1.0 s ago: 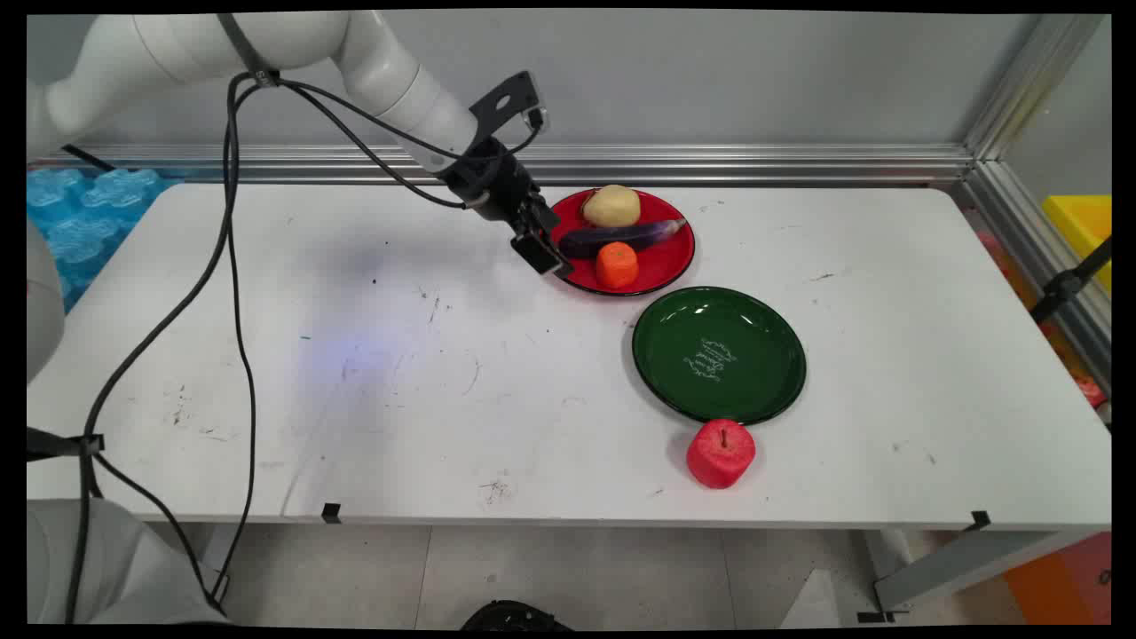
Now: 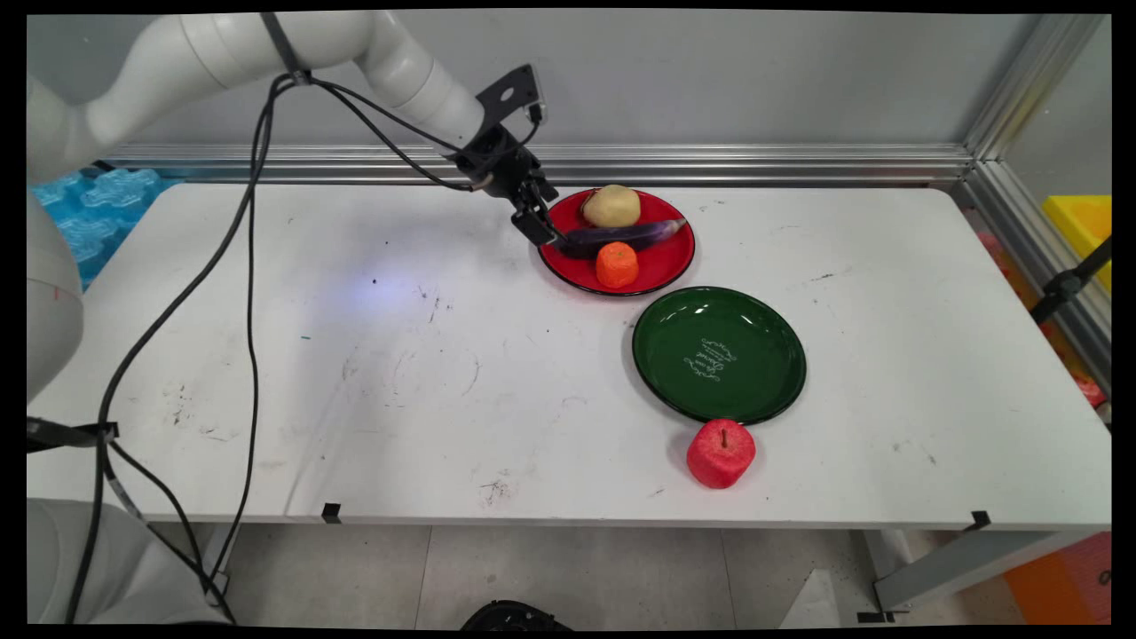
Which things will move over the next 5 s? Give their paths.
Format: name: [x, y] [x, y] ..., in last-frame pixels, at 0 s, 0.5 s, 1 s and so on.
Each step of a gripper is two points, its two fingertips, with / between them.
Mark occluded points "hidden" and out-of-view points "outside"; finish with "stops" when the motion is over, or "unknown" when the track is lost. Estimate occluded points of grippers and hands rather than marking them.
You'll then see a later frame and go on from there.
purple eggplant: [619, 238] [619, 238] [619, 238] [620, 237] [622, 236] [623, 233] [634, 213] [661, 201] [695, 218] [715, 253] [726, 296]
black robot gripper: [548, 247]/[563, 234] [559, 250]/[573, 223] [572, 256]/[586, 223] [581, 258]/[592, 226] [588, 254]/[597, 229] [590, 249]/[599, 228] [600, 229]/[608, 208] [624, 217]/[633, 197] [655, 235]/[664, 215] [674, 270]/[683, 249] [685, 313]/[693, 291]

